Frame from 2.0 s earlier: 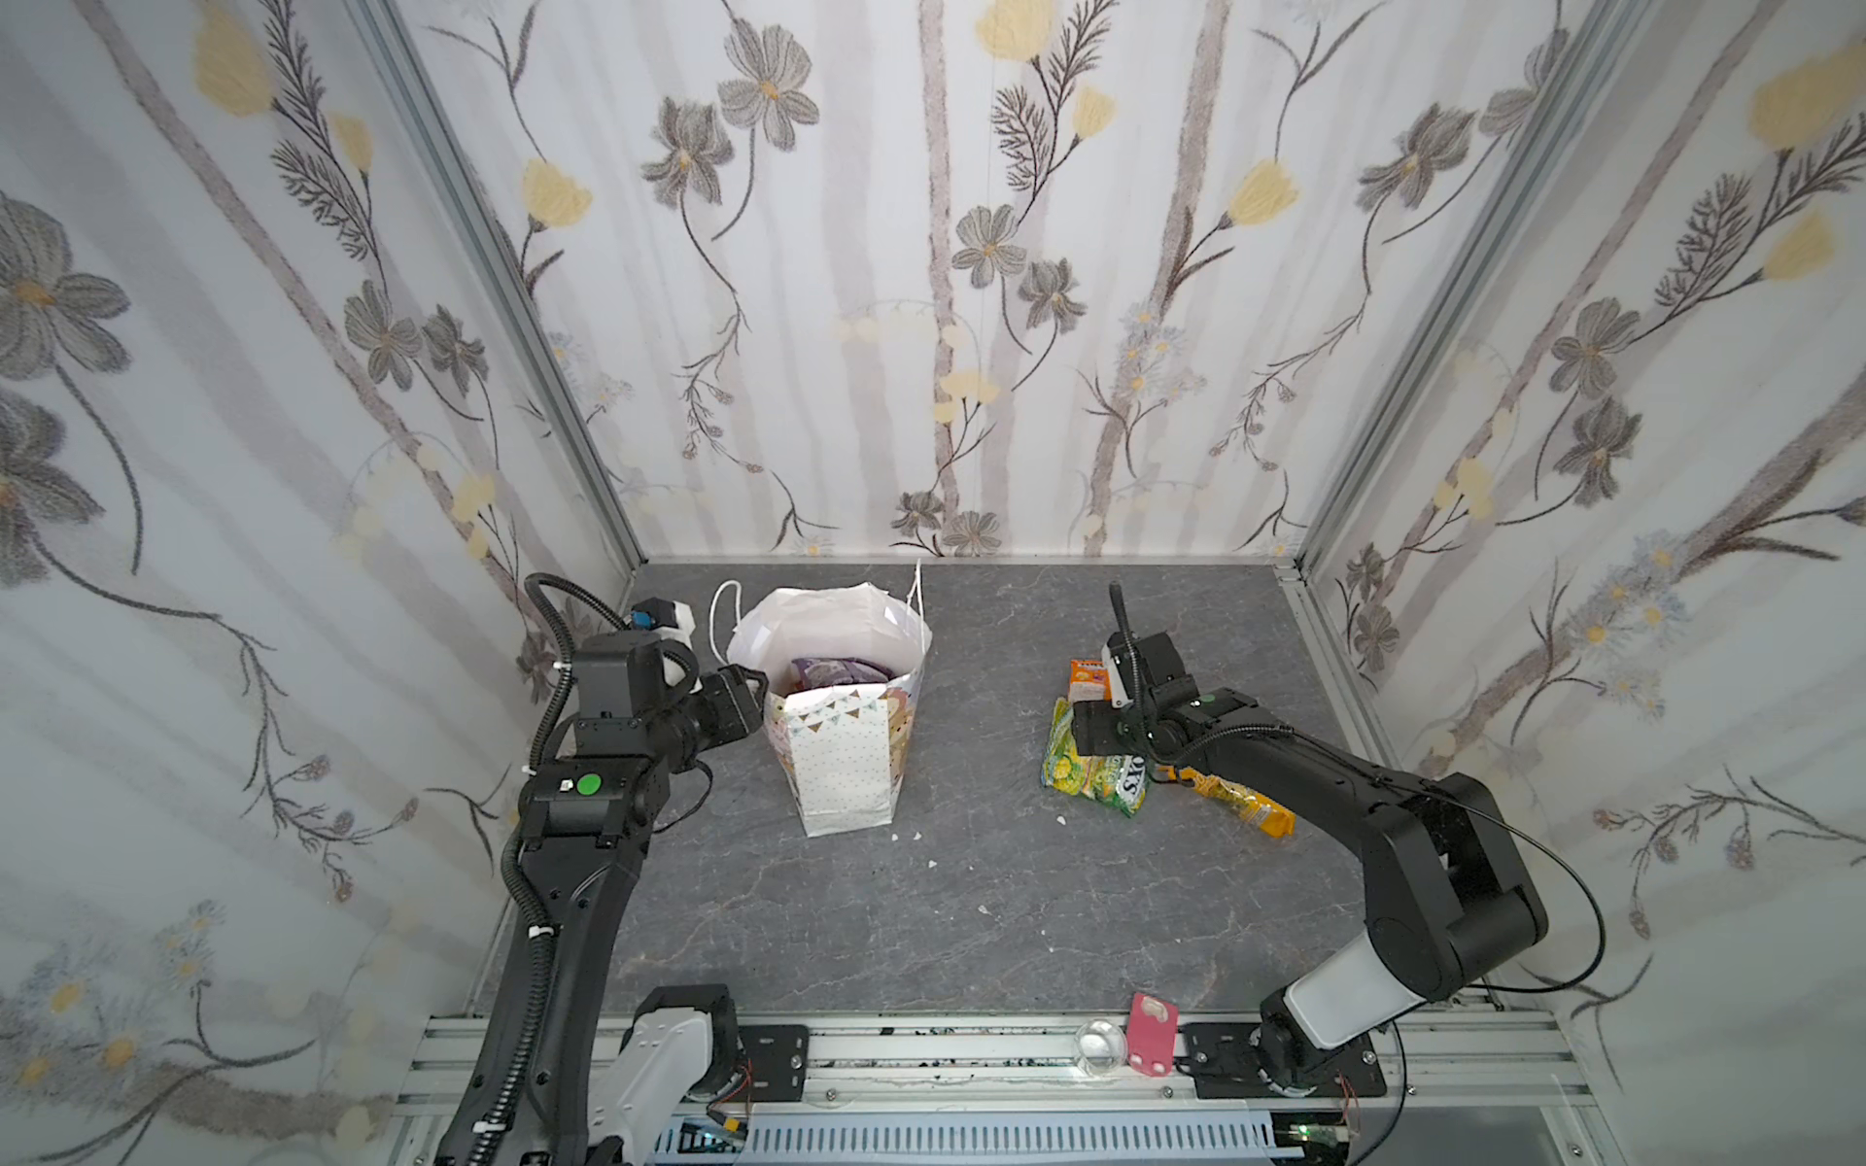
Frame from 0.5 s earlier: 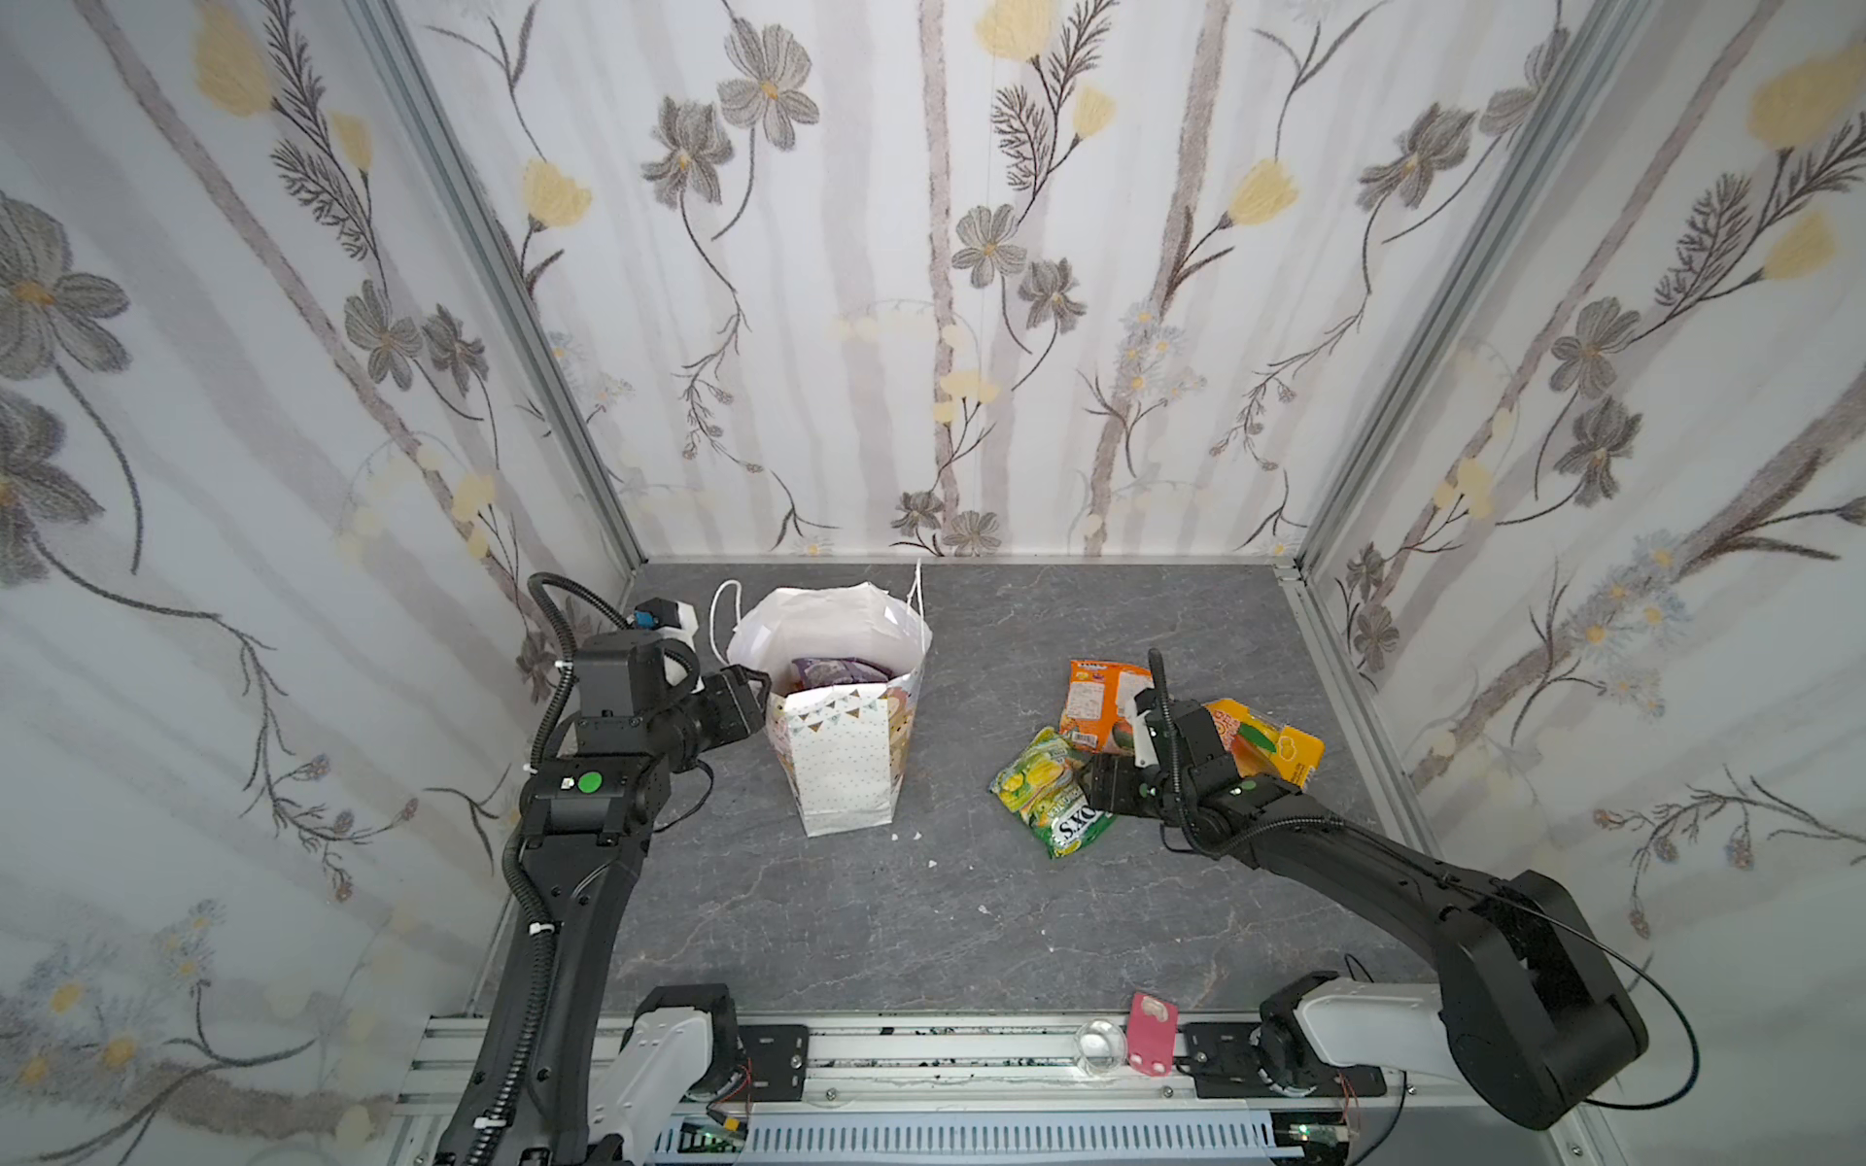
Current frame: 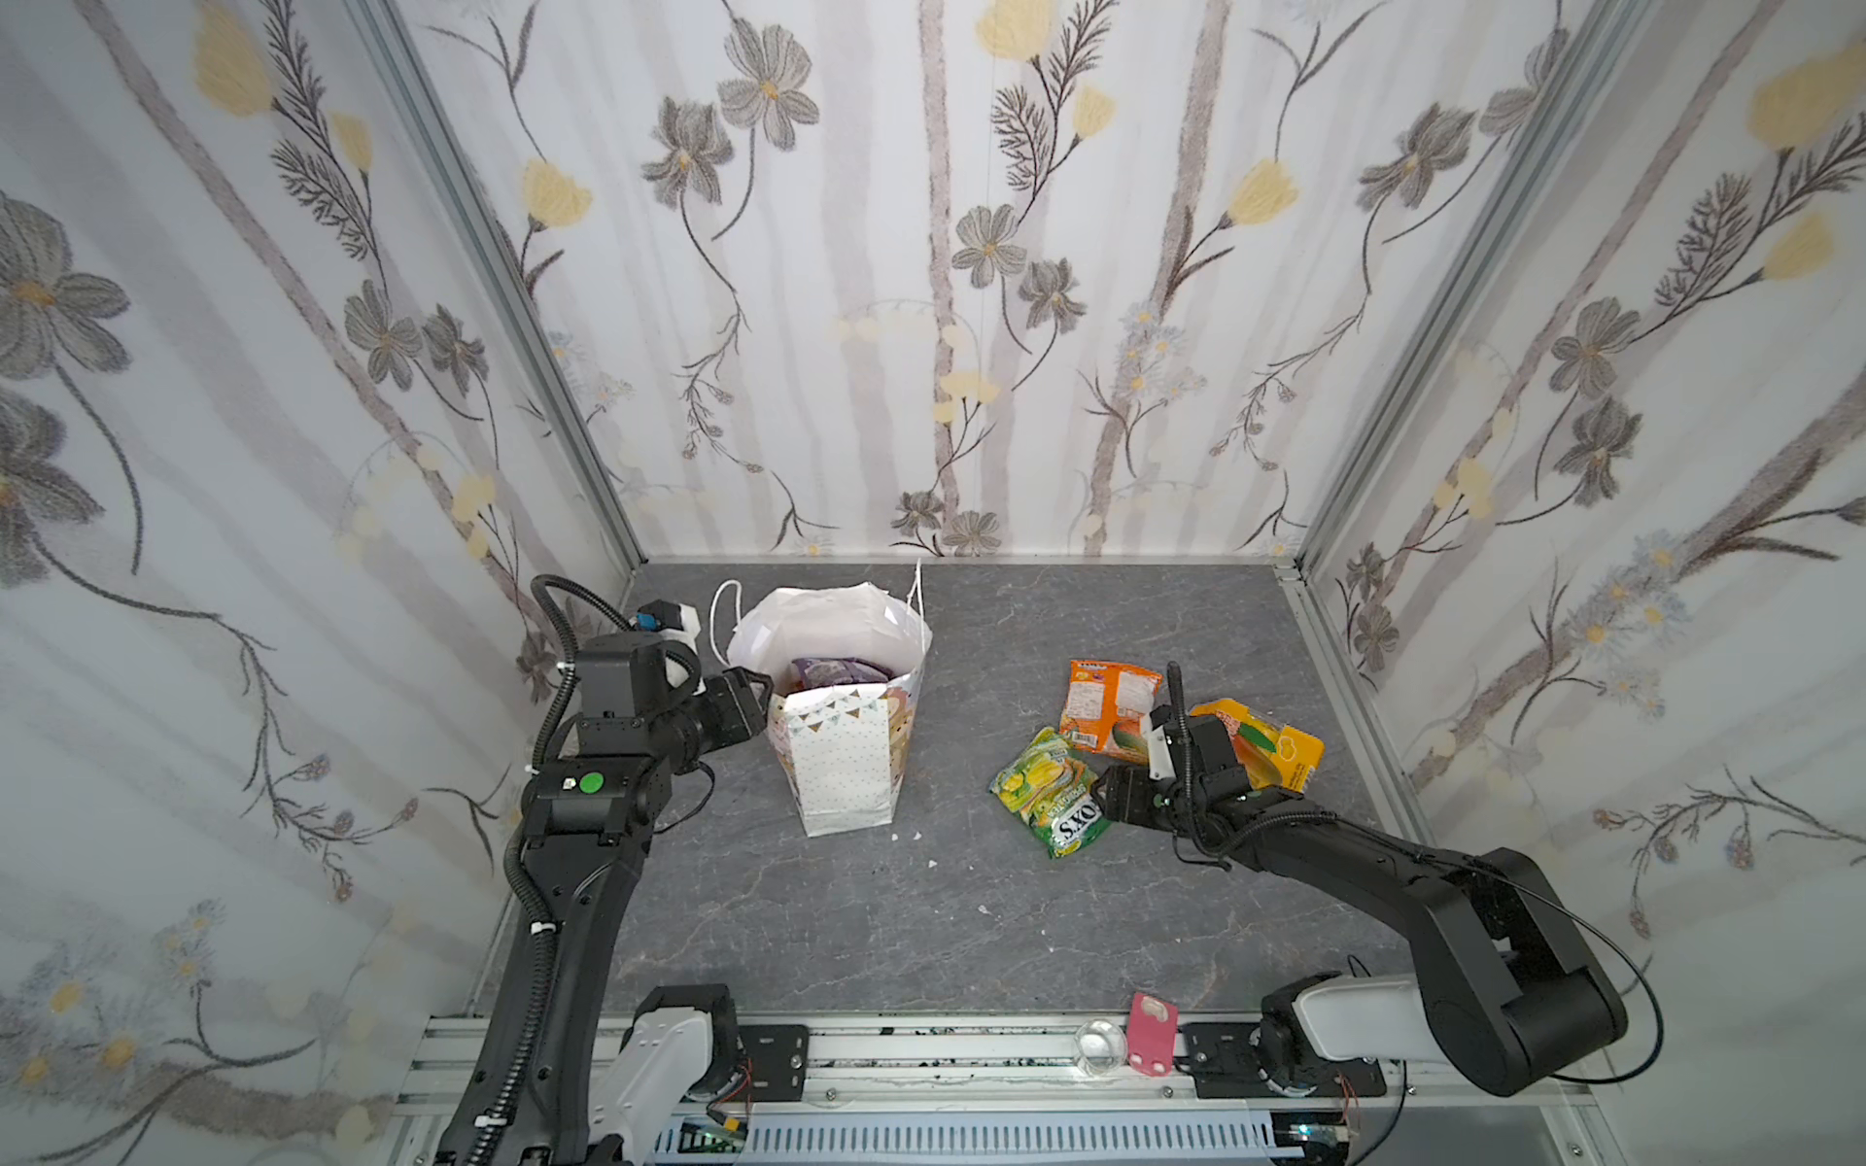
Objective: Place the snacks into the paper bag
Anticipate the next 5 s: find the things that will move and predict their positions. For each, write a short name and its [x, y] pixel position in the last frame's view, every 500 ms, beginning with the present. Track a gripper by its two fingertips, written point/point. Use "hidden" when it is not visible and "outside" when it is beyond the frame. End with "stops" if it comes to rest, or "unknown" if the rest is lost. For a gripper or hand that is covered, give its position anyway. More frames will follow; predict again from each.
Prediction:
green and yellow Fox's candy packet: [1053, 793] [1053, 793] [1053, 796] [1046, 787] [1046, 766] [1042, 738] [1004, 711] [967, 682] [913, 648] [855, 620] [829, 610]
robot's right gripper: [1091, 792]/[1136, 800] [1082, 787]/[1125, 793] [1092, 800]/[1105, 802] [1089, 791]/[1090, 791] [1080, 758]/[1080, 758] [1058, 728]/[1059, 728] [1027, 706]/[1027, 706] [997, 680]/[998, 680] [947, 643]/[947, 643] [881, 603]/[881, 602] [864, 584]/[864, 584]

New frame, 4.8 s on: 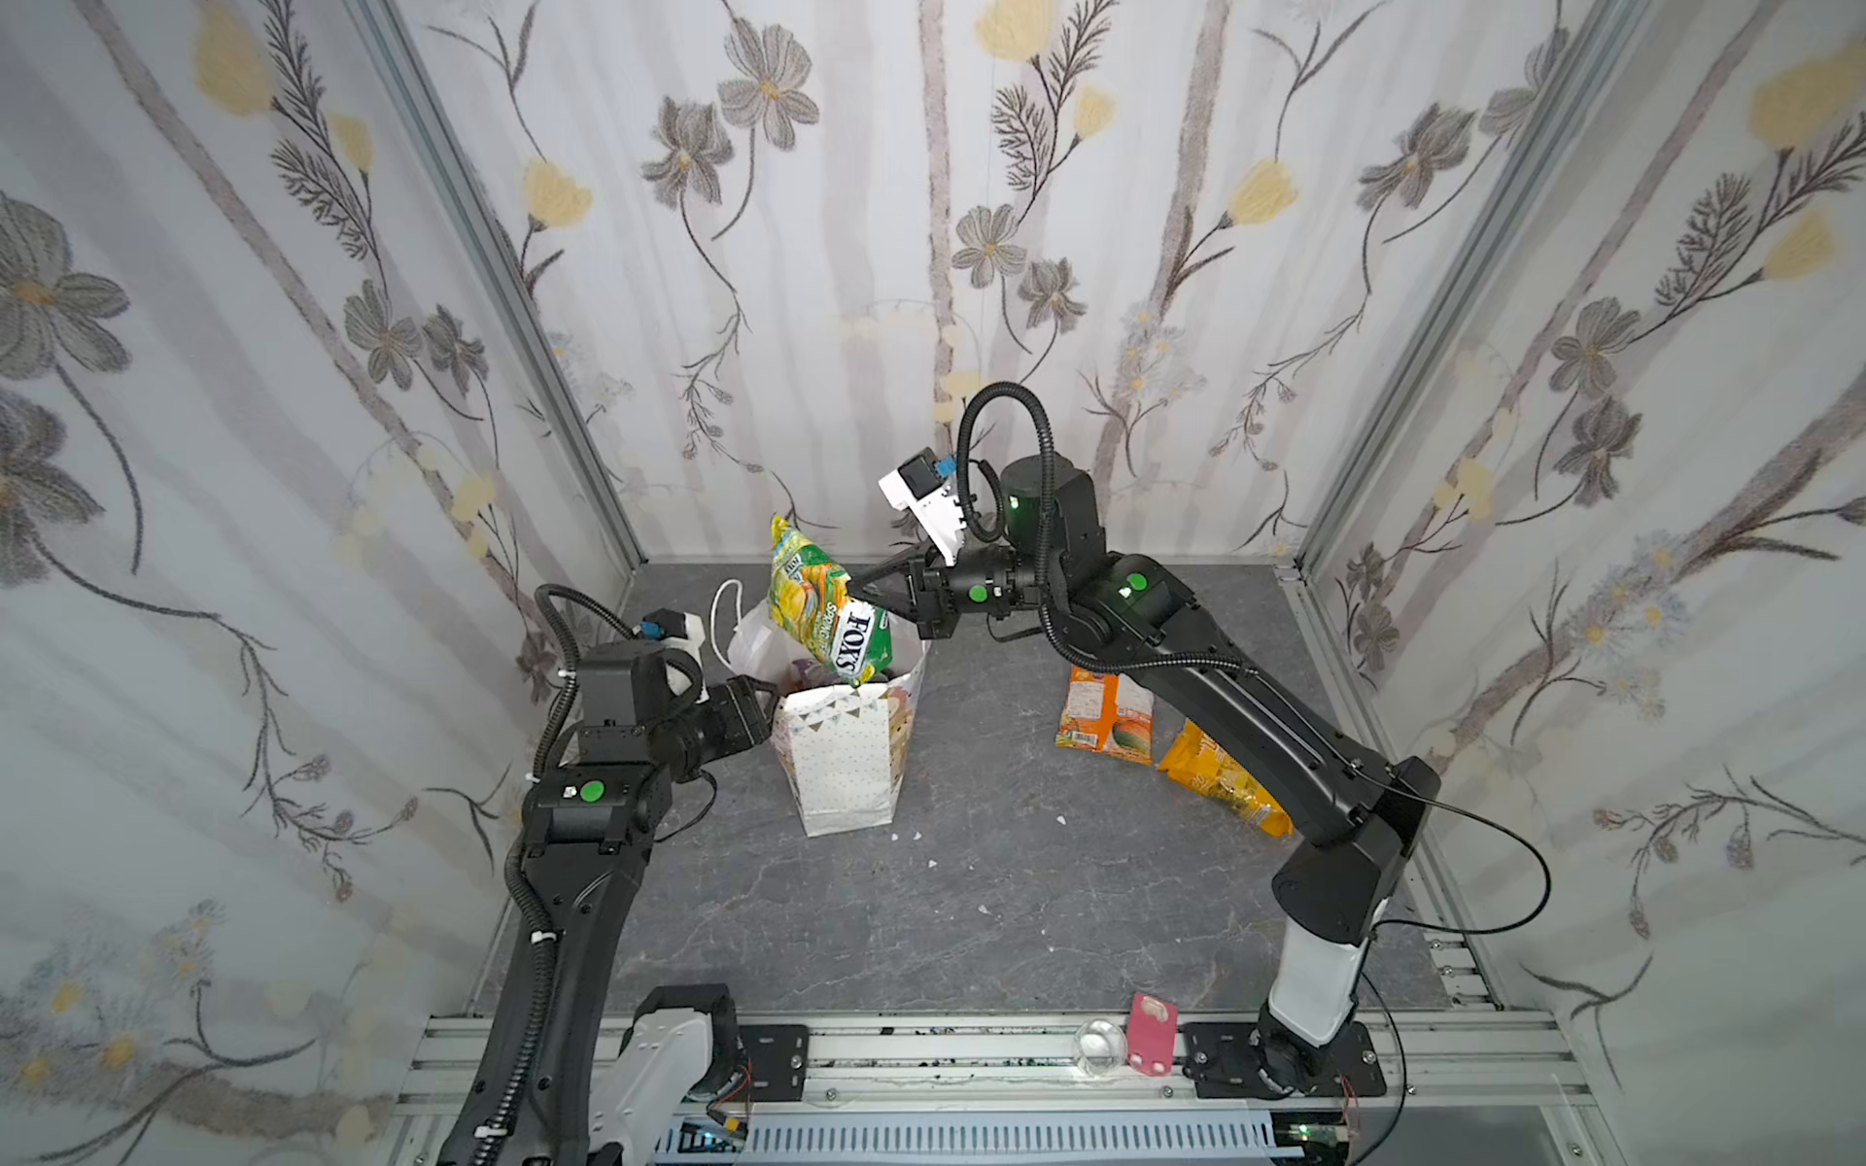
robot's left gripper: [736, 703]/[774, 690] [738, 704]/[776, 691] [737, 702]/[775, 689] [737, 702]/[775, 690] [738, 702]/[776, 689] [739, 703]/[777, 690] [724, 689]/[763, 676] [689, 689]/[741, 671] [693, 687]/[745, 668] stops
robot's right gripper: [852, 586]/[852, 586] [855, 585]/[856, 585] [856, 570]/[857, 569] [868, 602]/[869, 602] [863, 651]/[863, 651] [849, 650]/[865, 624] [845, 623]/[865, 594] [957, 671]/[994, 631] [1073, 684]/[1135, 676] [1092, 707]/[1155, 707] [1109, 722]/[1168, 728]

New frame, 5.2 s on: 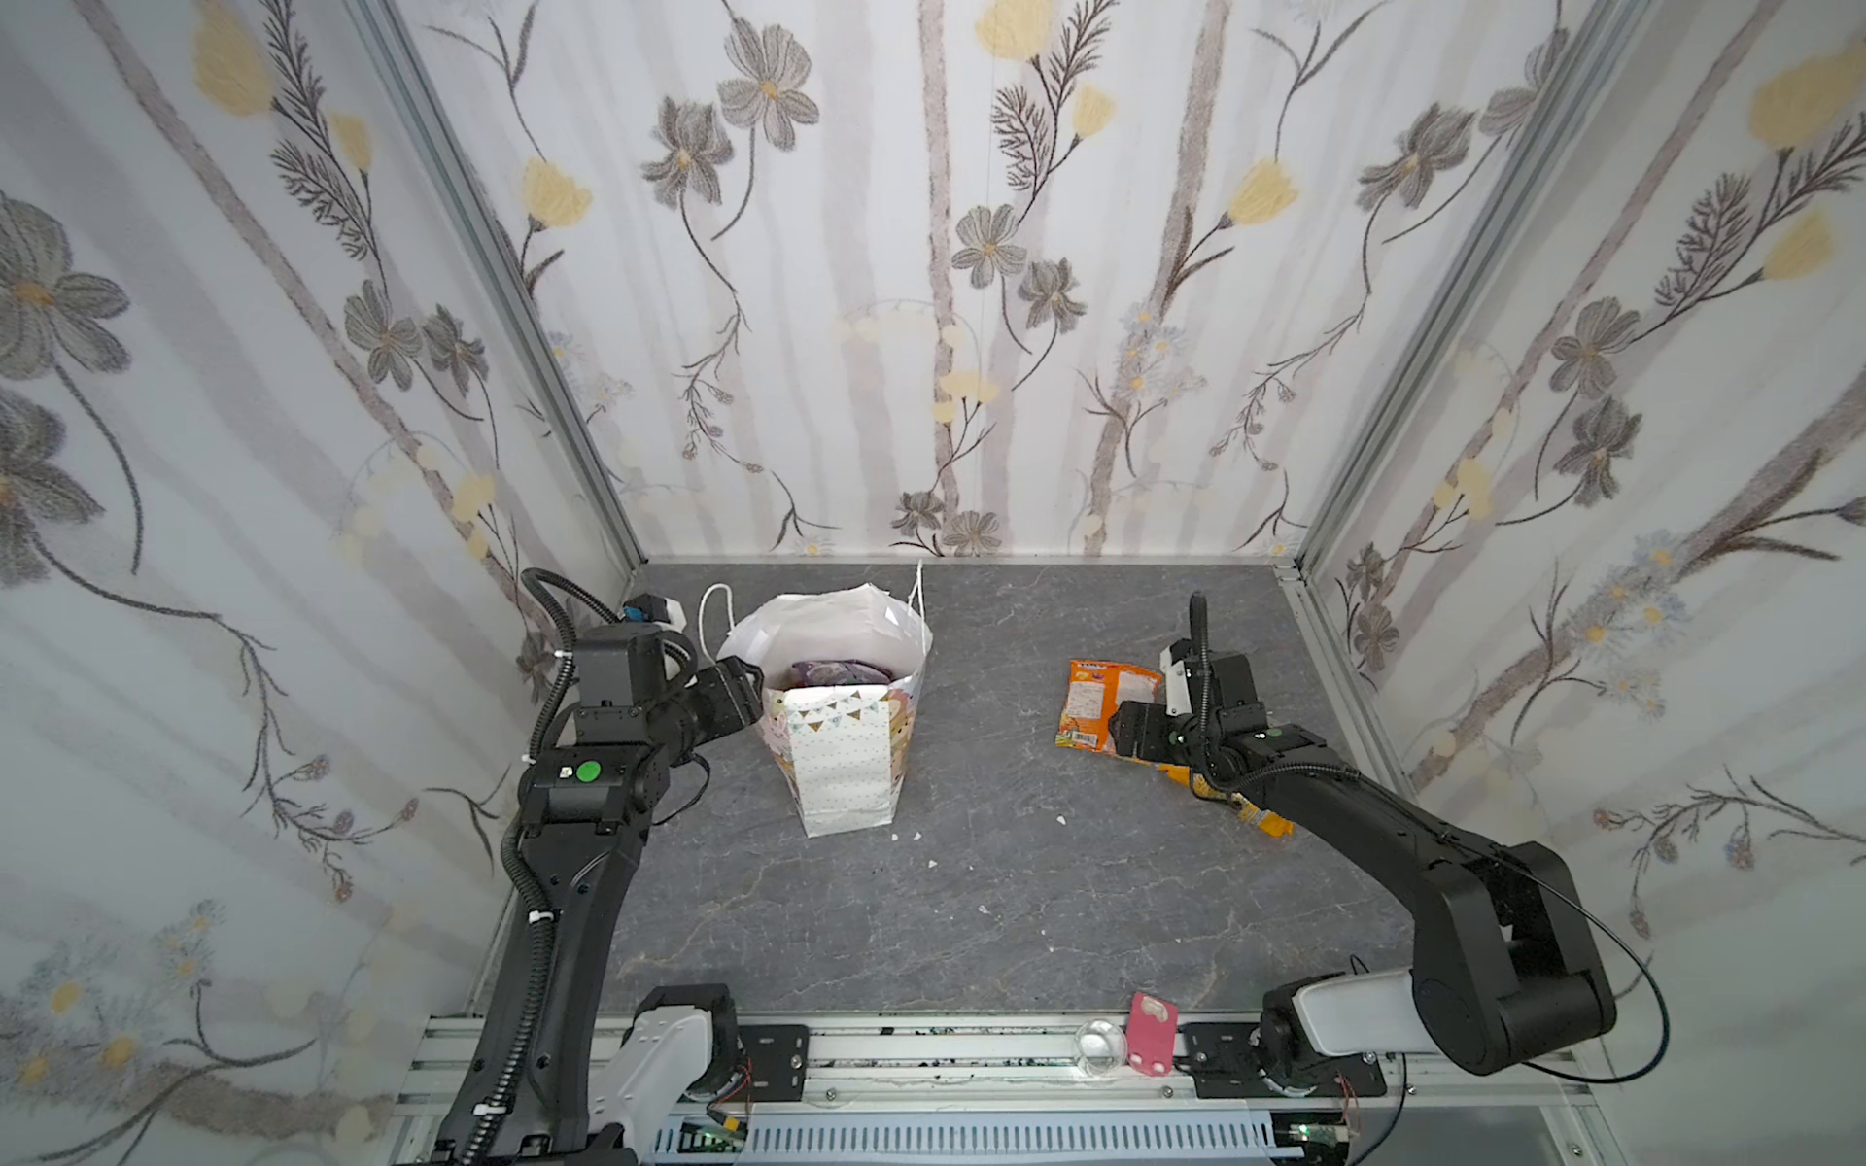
orange snack packet: [1108, 711] [1108, 711] [1108, 711] [1103, 708] [1098, 708] [1093, 708] [1092, 711] [1089, 718] [1064, 712] [1009, 688] [965, 668]
robot's right gripper: [1111, 724]/[1167, 732] [1106, 730]/[1156, 739] [1099, 729]/[1147, 737] [1099, 733]/[1139, 739] [1112, 735]/[1119, 736] [1112, 734]/[1113, 734] [1110, 723]/[1111, 723] [1108, 716]/[1109, 716] [1091, 709]/[1092, 709] [1036, 675]/[1036, 675] [999, 654]/[999, 654]

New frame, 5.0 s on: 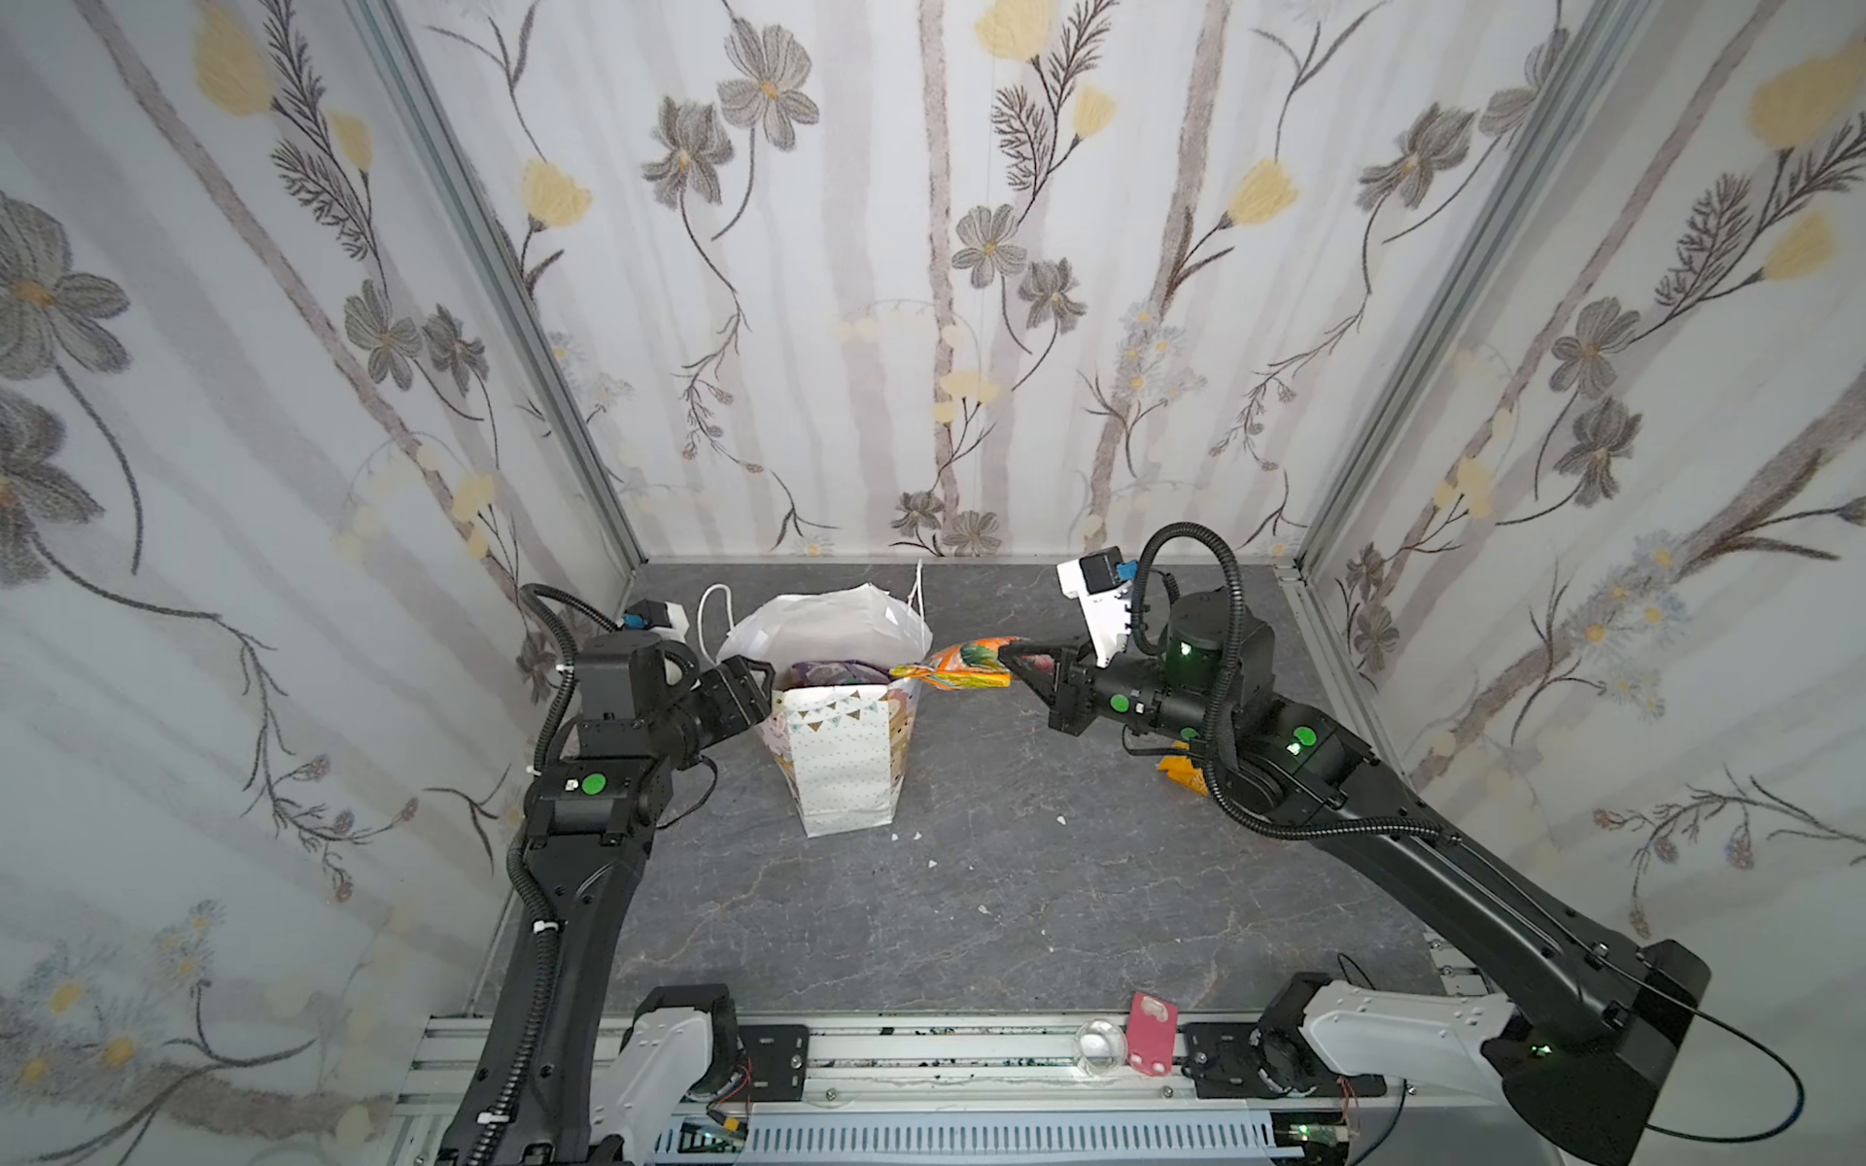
orange snack packet: [965, 668] [860, 673] [827, 650] [810, 638] [814, 645] [828, 666] [833, 670] stops
robot's right gripper: [999, 654]/[999, 654] [903, 647]/[903, 647] [846, 620]/[846, 619] [833, 607]/[834, 607] [832, 611]/[833, 610] [829, 626]/[847, 613] [829, 626]/[846, 613] [878, 657]/[901, 640] [1016, 667]/[1083, 647] [1157, 713]/[1229, 725] [1179, 735]/[1246, 757]

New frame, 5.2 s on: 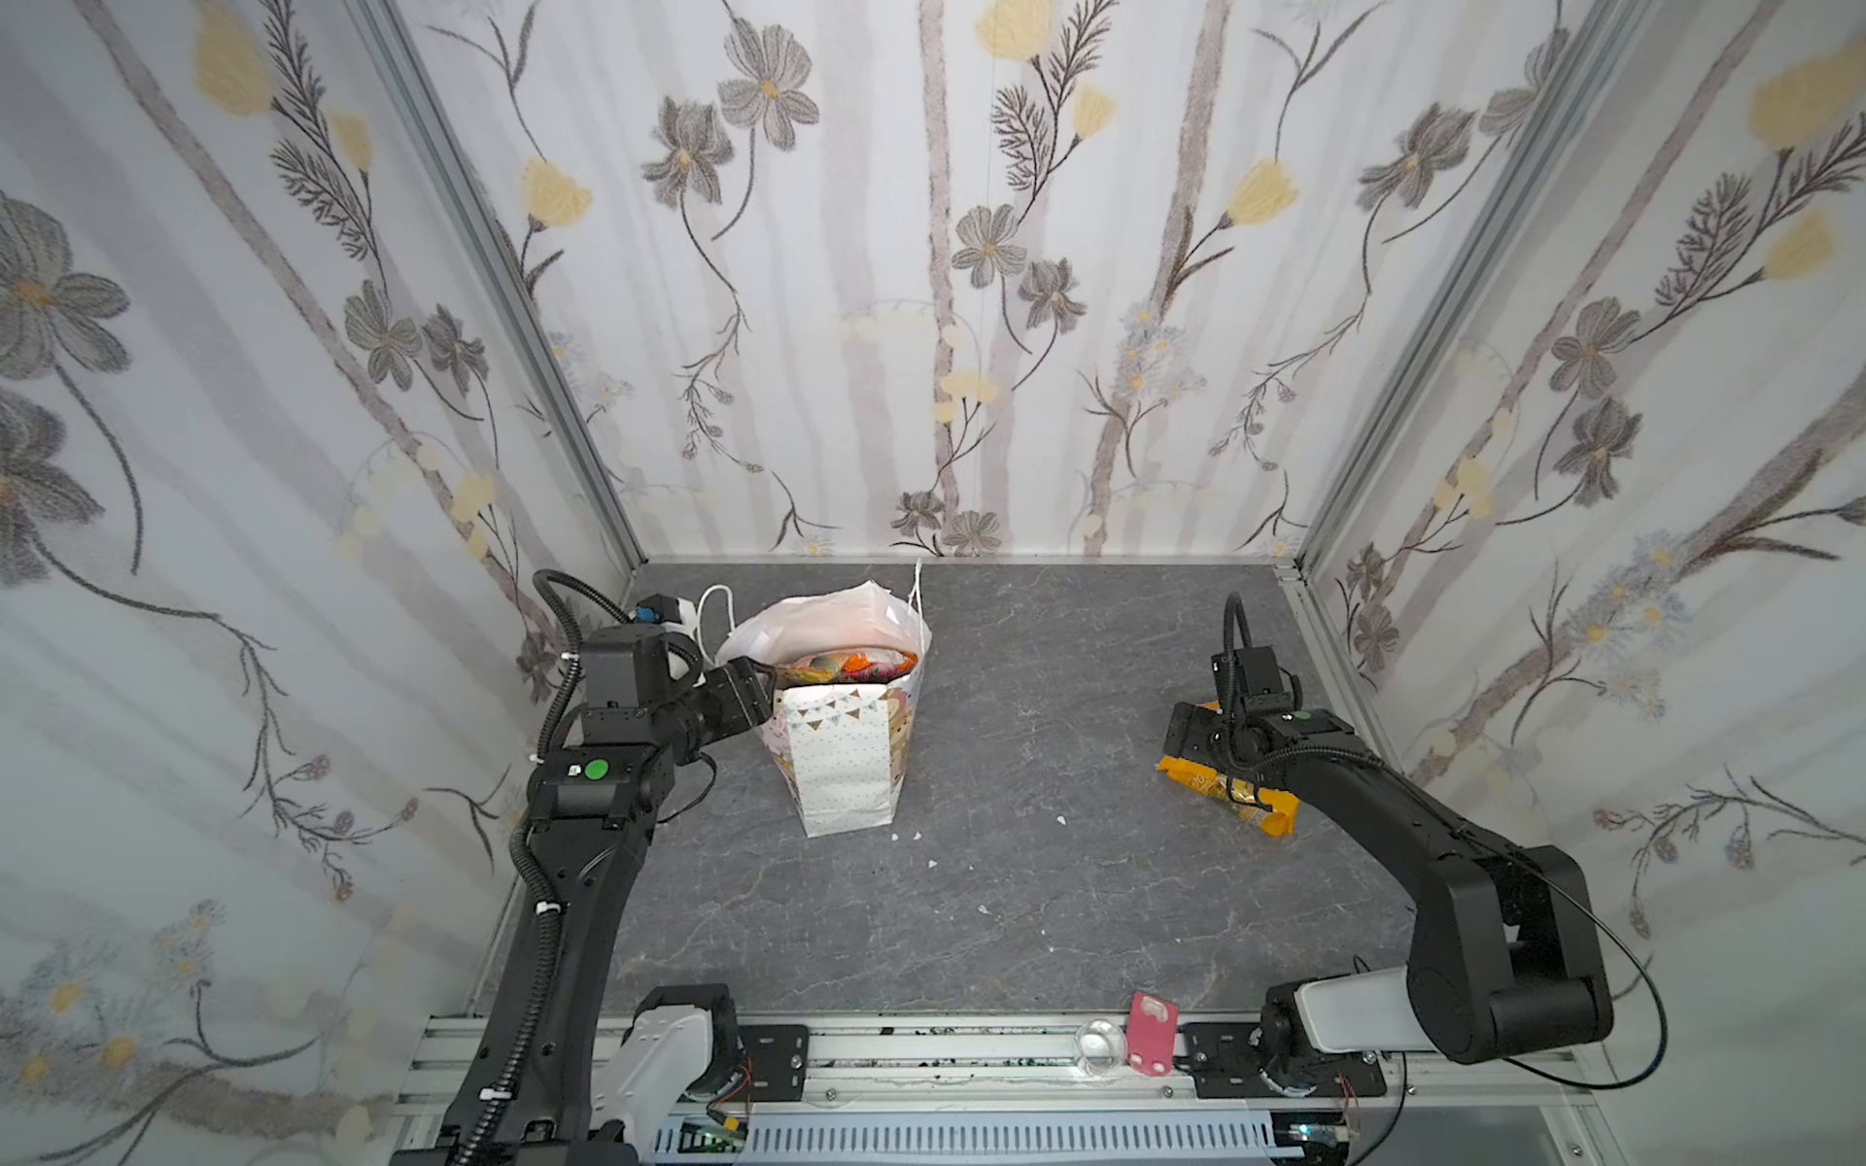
yellow snack pouch: [1245, 767] [1238, 767] [1179, 770] [1143, 764] [1141, 760] [1142, 759] [1143, 756] [1138, 749] stops
robot's right gripper: [1176, 735]/[1240, 757] [1158, 743]/[1218, 761] [1062, 748]/[1111, 756] [1083, 761]/[1140, 764] [1145, 823]/[1201, 837] [1163, 812]/[1207, 823] [1162, 818]/[1194, 823] [1170, 816]/[1171, 816] [1141, 773]/[1142, 774] [1149, 813]/[1203, 816] [1149, 796]/[1191, 797]

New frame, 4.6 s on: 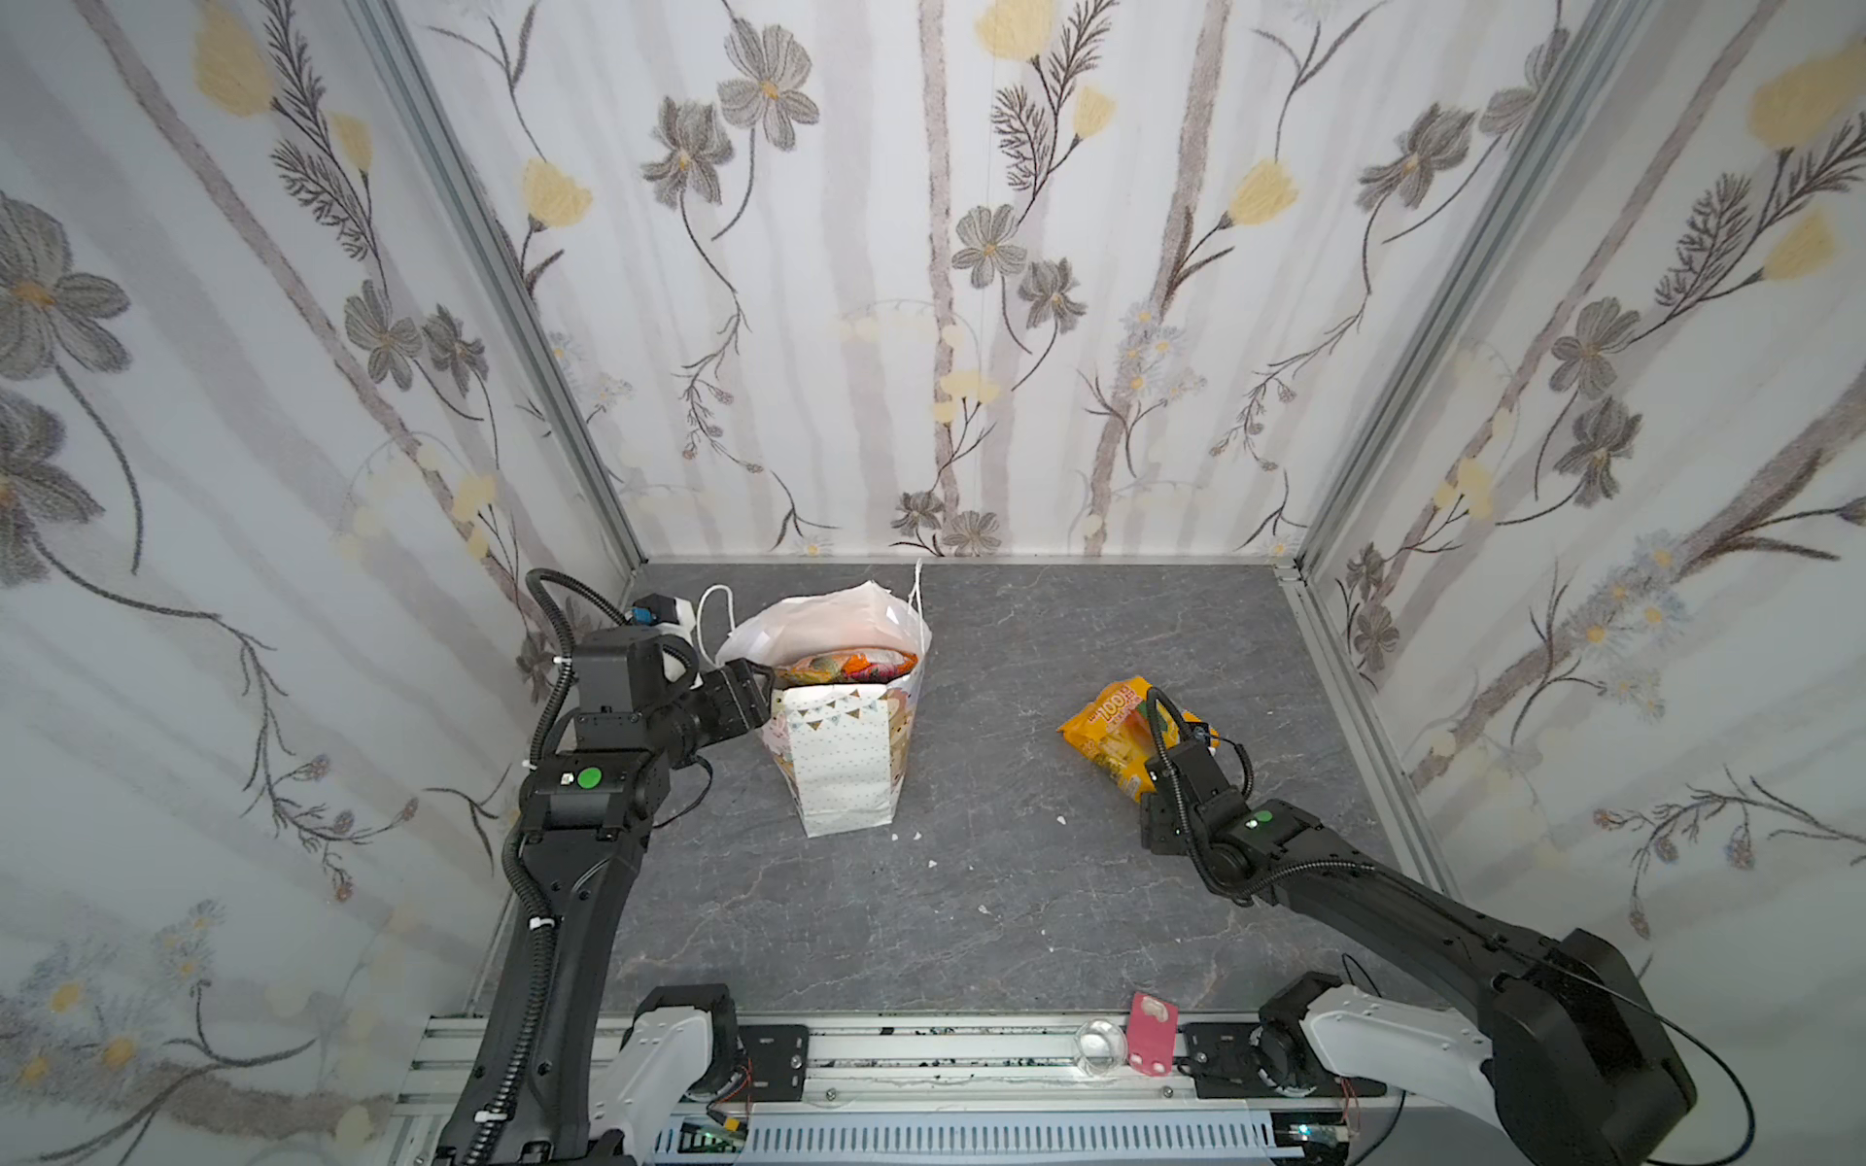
yellow snack pouch: [1134, 743] [1139, 736] [1144, 729] [1139, 736] [1125, 752] [1120, 758] [1117, 758] [1111, 756] [1108, 751] [1102, 749] [1078, 723]
robot's right gripper: [1151, 812]/[1206, 814] [1153, 795]/[1184, 795] [1170, 778]/[1172, 778] [1170, 717]/[1170, 717] [1134, 694]/[1145, 694] [1136, 753]/[1188, 759] [1139, 764]/[1179, 770] [1144, 774]/[1151, 775] [1143, 765]/[1144, 766] [1129, 728]/[1129, 729] [1096, 689]/[1097, 689]

